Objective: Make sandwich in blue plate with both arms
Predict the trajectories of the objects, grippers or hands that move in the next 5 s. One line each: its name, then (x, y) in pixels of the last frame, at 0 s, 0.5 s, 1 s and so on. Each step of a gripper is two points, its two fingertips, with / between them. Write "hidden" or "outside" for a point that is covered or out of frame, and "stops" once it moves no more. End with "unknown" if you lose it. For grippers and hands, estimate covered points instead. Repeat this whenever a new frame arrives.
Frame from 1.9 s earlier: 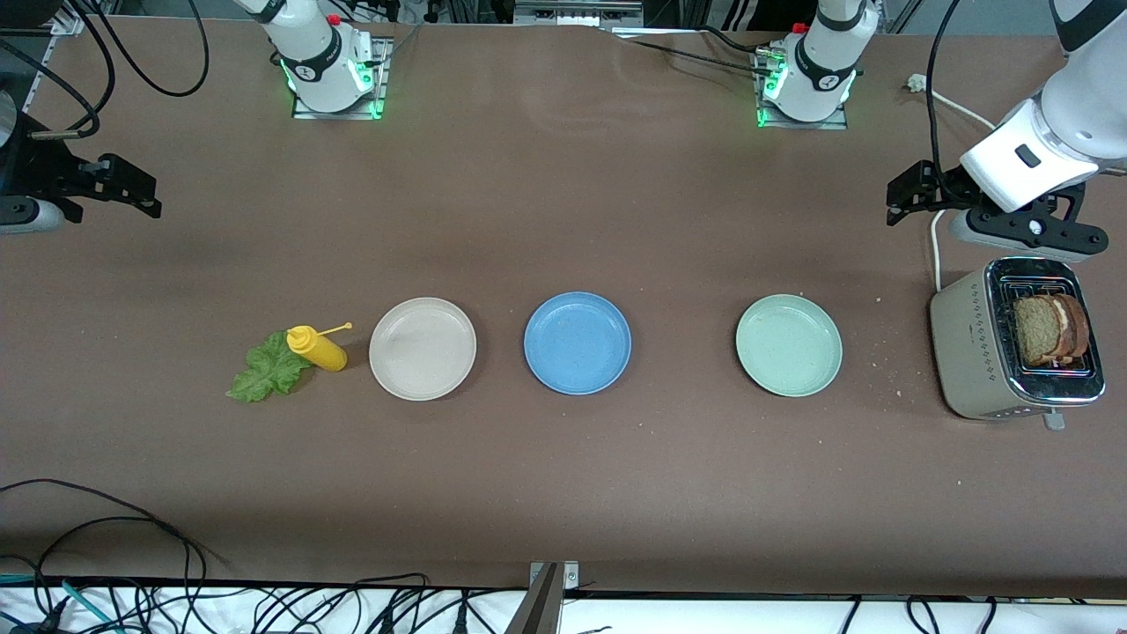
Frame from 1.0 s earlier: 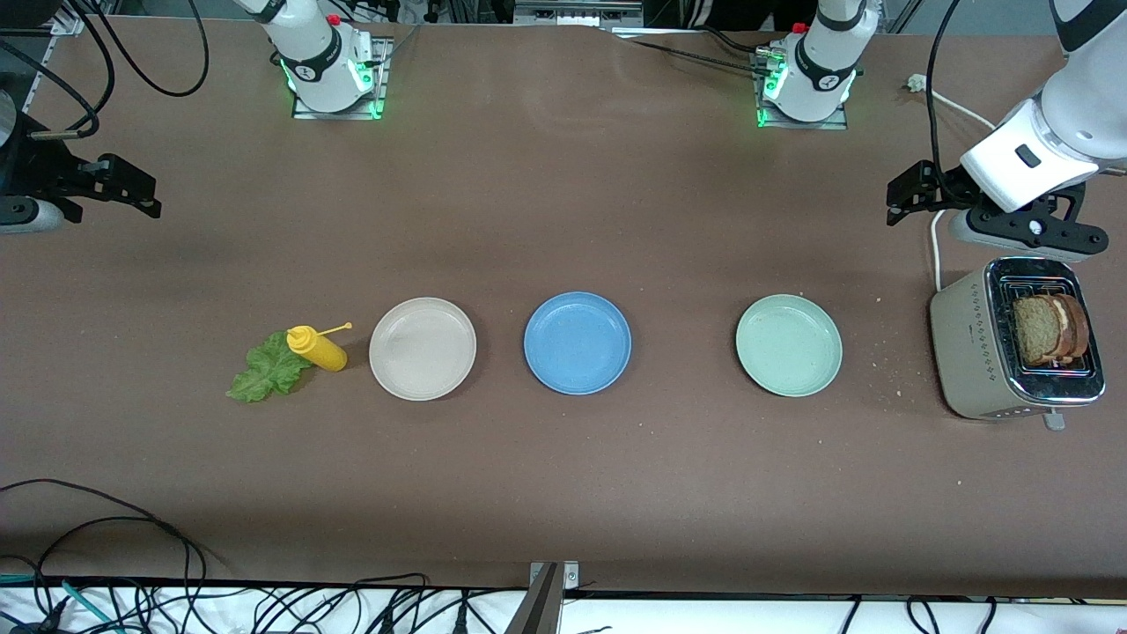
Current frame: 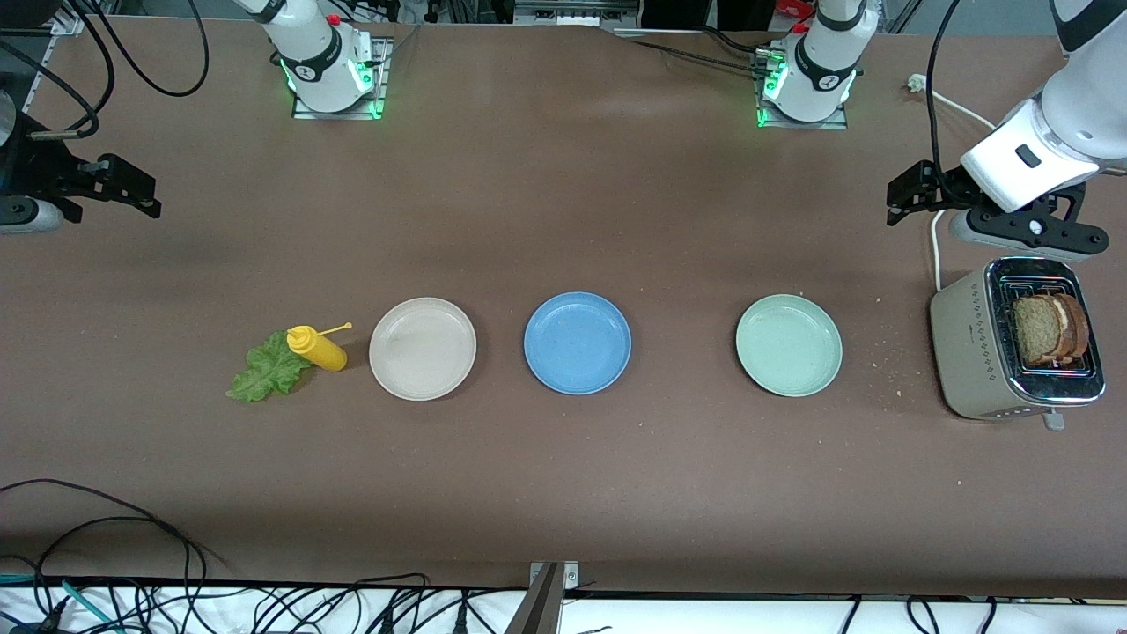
robot's left gripper: (893, 218)/(963, 233) (894, 218)/(964, 233) (895, 219)/(966, 233) (913, 228)/(983, 240) (977, 271)/(1042, 276) (1042, 321)/(1103, 333) (1033, 330)/(1089, 340) (1024, 325)/(1075, 334) (1010, 315)/(1059, 322) (1010, 315)/(1038, 318) (1026, 317)/(1034, 318)

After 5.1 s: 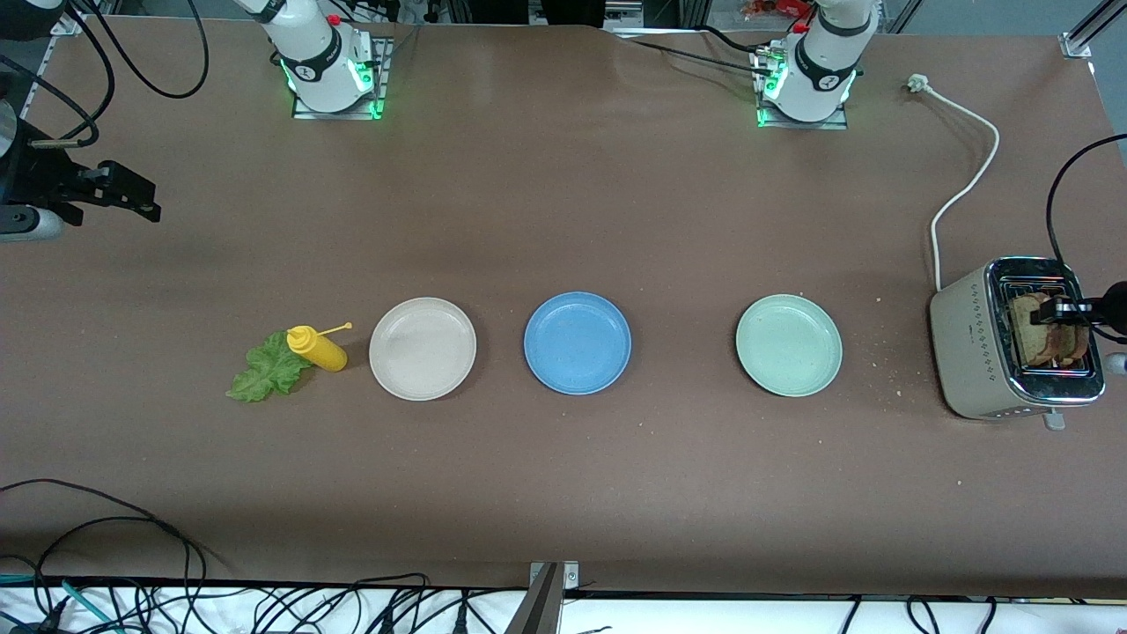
slice of brown bread: (1032, 329) (1060, 316) (968, 306) (770, 294) (626, 303) (613, 315) (600, 328) stops
robot's left gripper: (1034, 317)/(1041, 318) (1089, 293)/(1096, 294) (991, 282)/(997, 284) (789, 278)/(792, 281) (641, 294)/(644, 297) (603, 314)/(606, 316) (615, 322)/(623, 331) (663, 332)/(688, 361) (767, 325)/(802, 361) (846, 280)/(904, 317) (934, 227)/(1010, 252)

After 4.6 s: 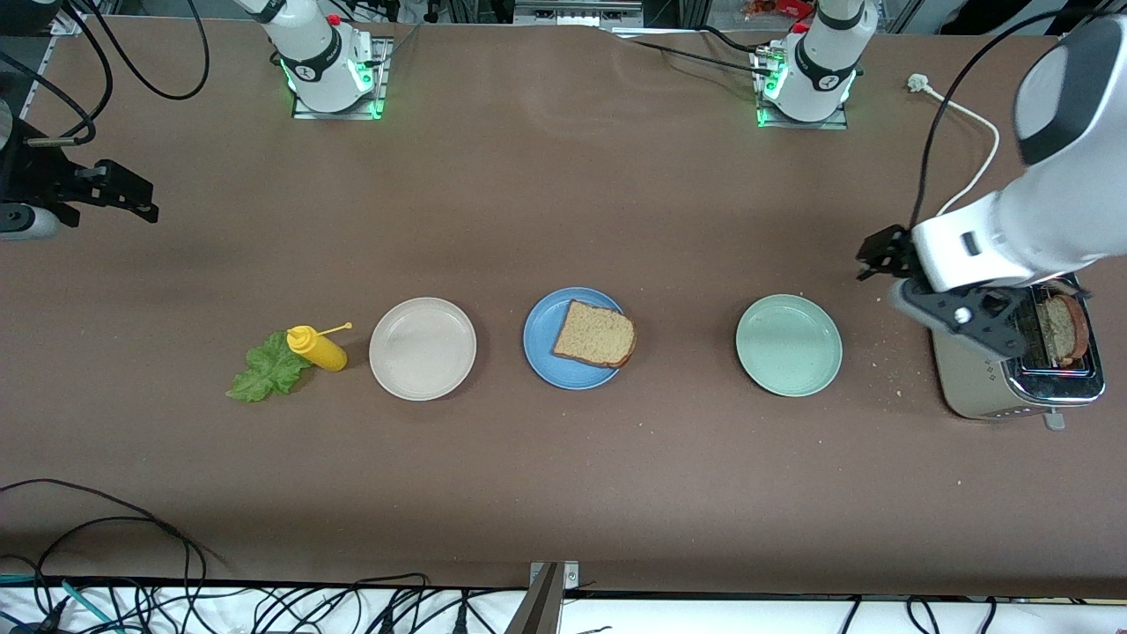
robot's left gripper: (870, 272)/(933, 308) (931, 213)/(1008, 233) (903, 207)/(977, 224) stops
robot's right gripper: (79, 219)/(151, 216) (78, 219)/(151, 216) (74, 224)/(144, 223) (66, 227)/(137, 227) (103, 242)/(169, 240) (143, 314)/(201, 306) (170, 357)/(223, 348) (222, 383)/(269, 375) (242, 382)/(286, 374) (257, 383)/(270, 378) (254, 376)/(259, 374)

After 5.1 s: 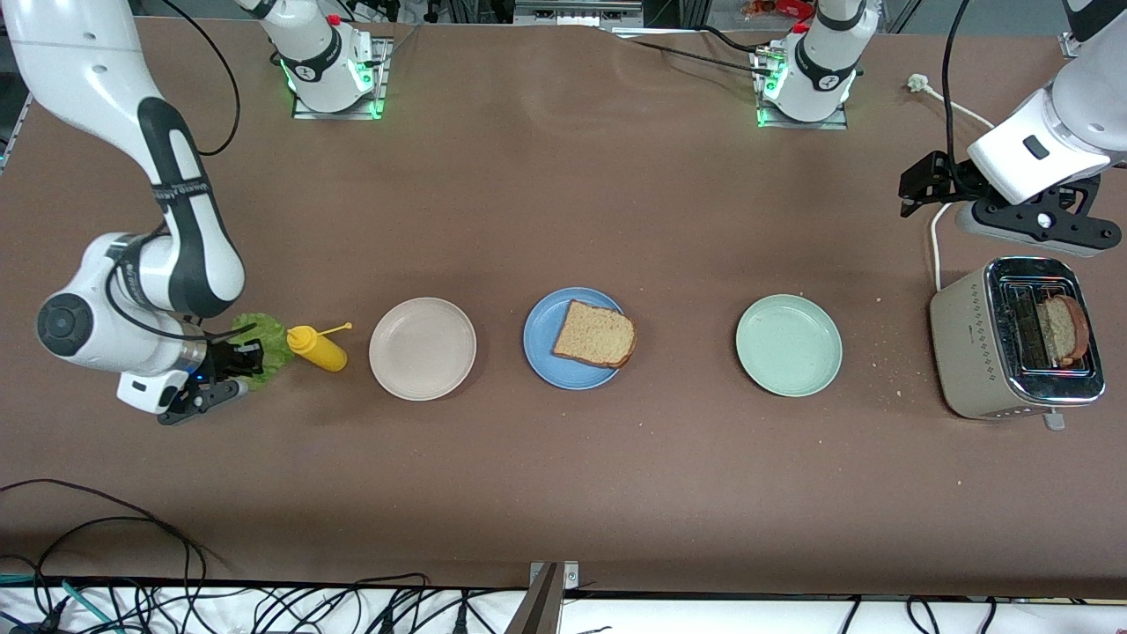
green lettuce leaf: (254, 350) (233, 326) (266, 308) (361, 304) (485, 314) (540, 322) (574, 328) (589, 334) stops
robot's right gripper: (251, 371)/(256, 370) (225, 346)/(230, 344) (225, 326)/(230, 323) (357, 326)/(362, 325) (474, 339)/(479, 339) (545, 347)/(550, 349) (578, 353)/(582, 355) (577, 352)/(581, 353) (575, 351)/(580, 353) (563, 346)/(598, 356) (546, 349)/(595, 358)

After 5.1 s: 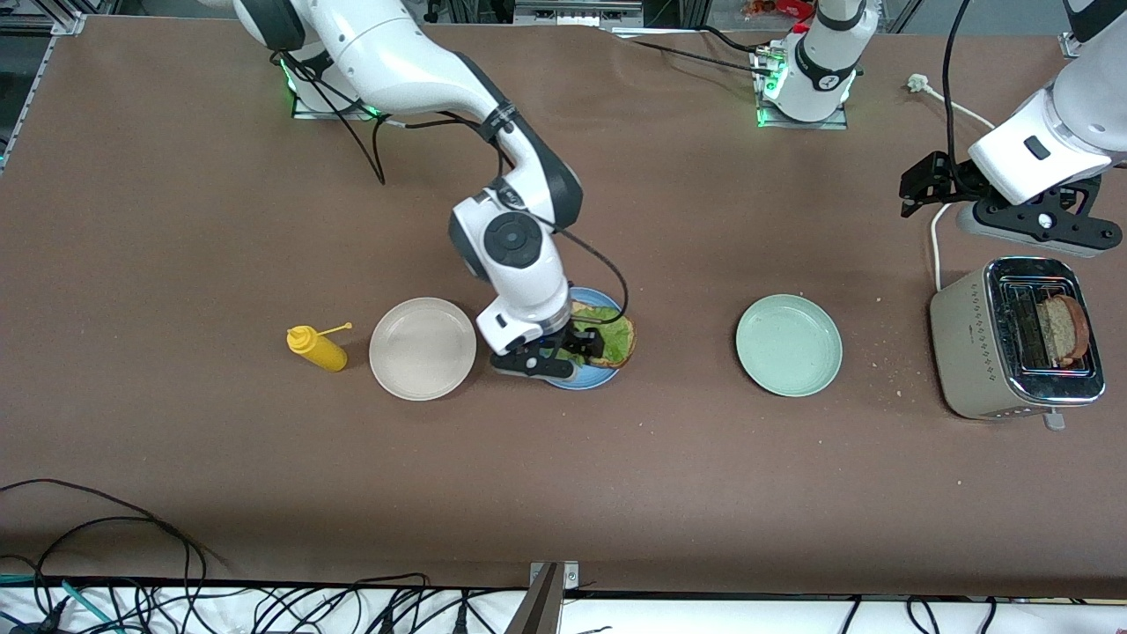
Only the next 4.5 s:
robot's right gripper: (535, 354)/(584, 361) (431, 372)/(484, 361) (338, 370)/(386, 340) (273, 357)/(310, 313) (235, 347)/(252, 294) (243, 347)/(239, 292) (259, 349)/(252, 299) (296, 354)/(290, 308) (310, 364)/(304, 318) (316, 372)/(312, 325)

